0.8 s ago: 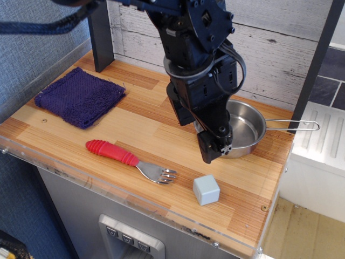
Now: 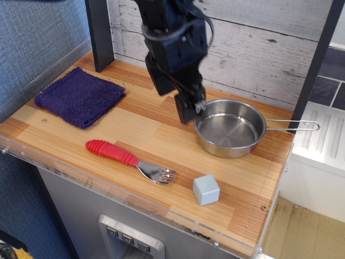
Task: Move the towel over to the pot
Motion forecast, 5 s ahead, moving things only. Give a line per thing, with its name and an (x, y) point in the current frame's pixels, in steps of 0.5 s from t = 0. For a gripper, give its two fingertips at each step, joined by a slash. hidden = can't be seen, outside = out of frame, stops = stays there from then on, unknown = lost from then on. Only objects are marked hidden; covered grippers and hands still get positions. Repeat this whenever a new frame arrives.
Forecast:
purple towel: (80, 97) (80, 97) (80, 97) (80, 97) (84, 97) (94, 96) (103, 96) (118, 95) (150, 97) (165, 100) (168, 103)
black robot gripper: (163, 93)/(185, 122) (116, 65)/(138, 87) (79, 54)/(101, 70) (61, 68)/(84, 84) (66, 80)/(89, 96) (77, 84)/(101, 100) (88, 87)/(112, 103) (104, 90)/(128, 107) (137, 92)/(159, 110) (153, 95)/(174, 114) (150, 87)/(173, 107)

